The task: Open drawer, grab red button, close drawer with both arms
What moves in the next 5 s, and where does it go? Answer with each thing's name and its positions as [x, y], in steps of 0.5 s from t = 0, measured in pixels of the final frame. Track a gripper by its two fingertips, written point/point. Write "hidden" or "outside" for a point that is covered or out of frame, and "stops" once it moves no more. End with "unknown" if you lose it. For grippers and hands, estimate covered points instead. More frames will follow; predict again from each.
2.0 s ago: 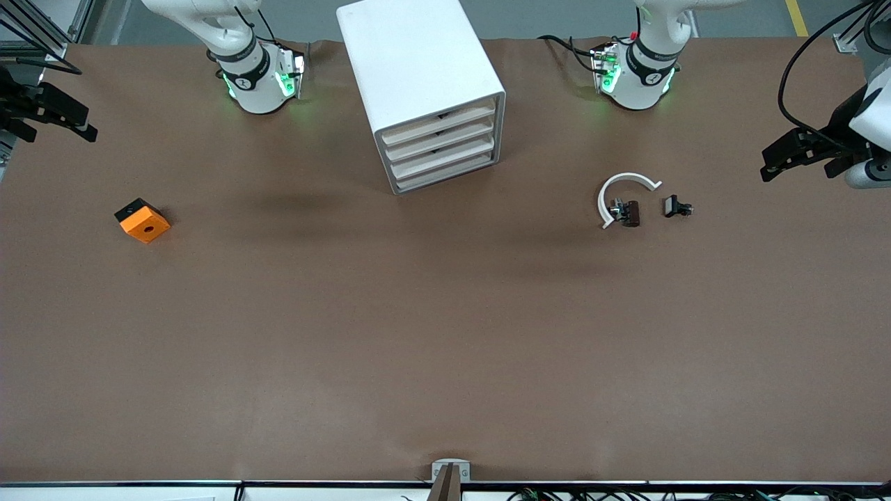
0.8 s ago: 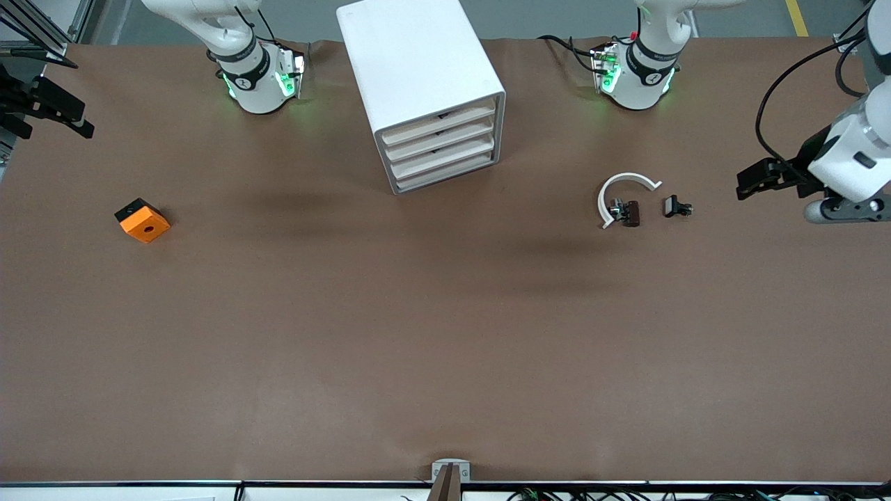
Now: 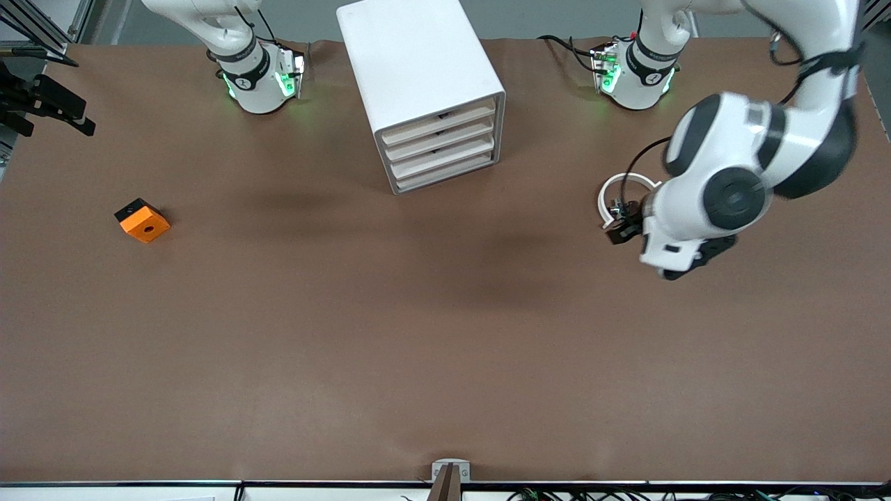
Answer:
white drawer: [426, 102] [426, 102] [426, 102] [426, 102] [426, 102] [426, 102] [426, 102] [441, 136] [456, 169] stops
red button with black body: hidden hidden hidden hidden hidden hidden hidden [461, 153] [478, 186] stops
robot's left gripper: [617, 230]/[657, 205] [542, 225]/[560, 190] [510, 200]/[507, 167] [490, 186]/[484, 156] [477, 162]/[473, 140] [465, 147]/[463, 132] [458, 135]/[458, 131] [477, 172]/[477, 168] [496, 209]/[495, 204] [519, 243]/[515, 222] [582, 279]/[575, 240]

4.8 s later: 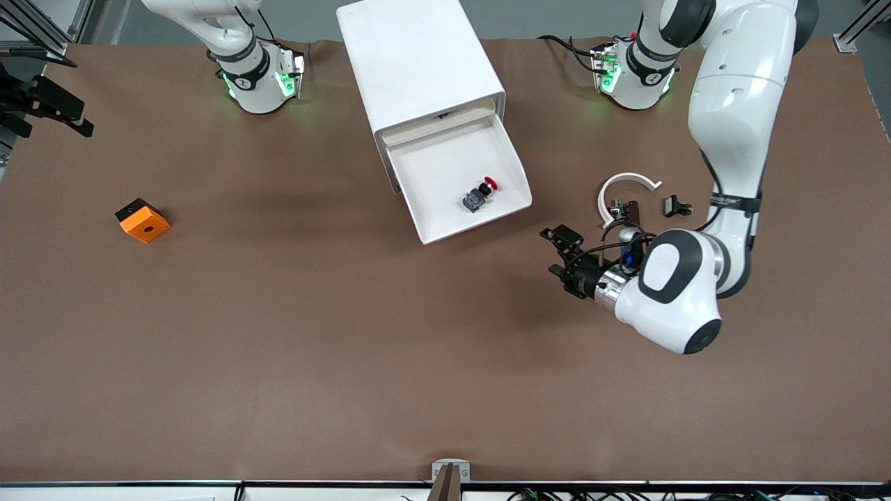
robot's left gripper: [551, 265]/[543, 233] [633, 291]/[634, 245] [700, 276]/[725, 234] [715, 250]/[755, 221] [700, 230]/[746, 214] [691, 216]/[741, 203] stops
robot's right gripper: [32, 132]/[89, 132] [45, 147]/[100, 147] [62, 206]/[114, 207] [171, 190]/[213, 213] [343, 166]/[377, 196] [427, 169]/[453, 201] [449, 181]/[475, 211] [457, 186]/[486, 212] [459, 189]/[486, 211] [466, 197]/[479, 207] [451, 208]/[465, 219]

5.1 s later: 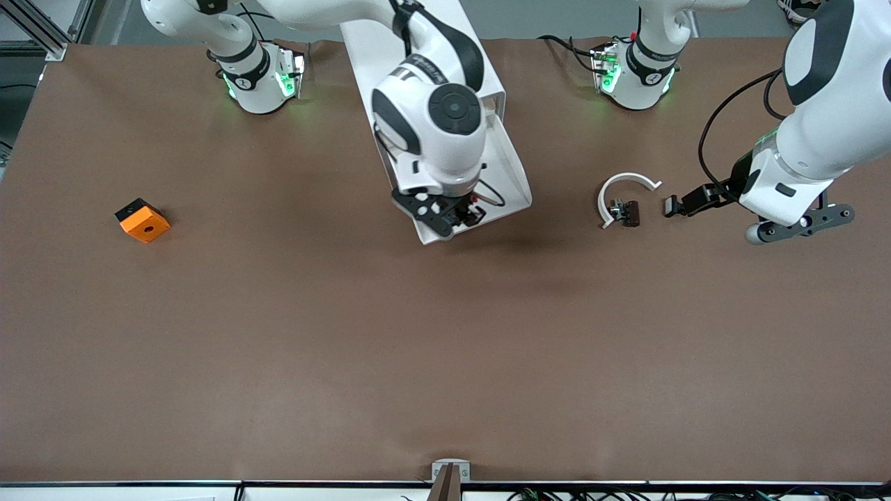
white drawer: [458, 175] [458, 175] [458, 175] [458, 175] [452, 162] [439, 133] [428, 108] stops
red button with black body: [466, 210] [363, 240] [258, 262] [214, 272] [193, 282] [186, 287] stops
robot's left gripper: [689, 212]/[738, 199] [643, 220]/[689, 205] [571, 248]/[614, 239] [504, 257]/[541, 245] [468, 235]/[501, 219] [451, 189]/[484, 171] [439, 159]/[471, 142] [435, 161]/[467, 143] [483, 228]/[515, 204] [567, 273]/[603, 250] [682, 254]/[728, 237]
robot's right gripper: [444, 211]/[458, 222] [346, 252]/[364, 260] [247, 271]/[264, 276] [204, 282]/[220, 285] [173, 293]/[188, 295] [173, 297]/[189, 298] [157, 291]/[193, 292] [138, 253]/[178, 260] [131, 224]/[177, 231] [96, 196]/[147, 200] [81, 194]/[134, 194]

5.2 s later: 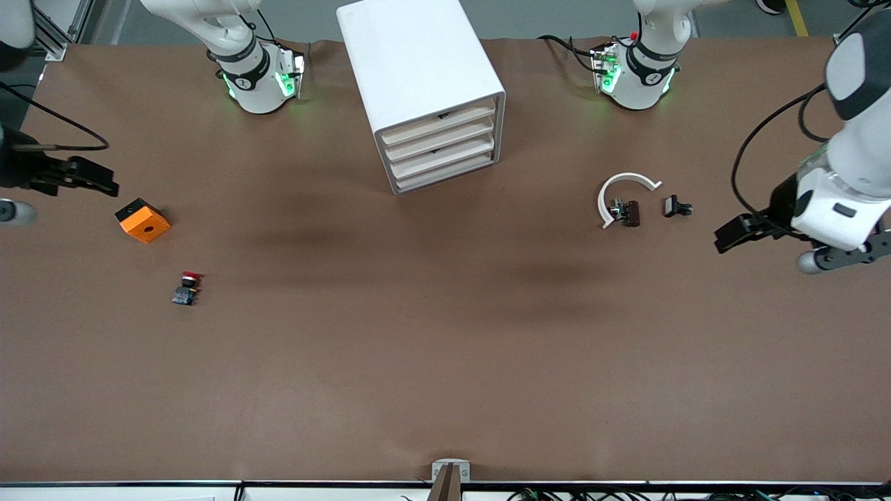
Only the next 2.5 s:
robot's left gripper: [721, 248]/[771, 235] [758, 208]/[818, 202] [758, 165]/[821, 160] [740, 149]/[800, 147] [747, 153]/[807, 151] [748, 165]/[807, 159]
robot's right gripper: [58, 189]/[114, 190] [41, 172]/[96, 173] [21, 162]/[78, 161] [36, 157]/[92, 155] stops

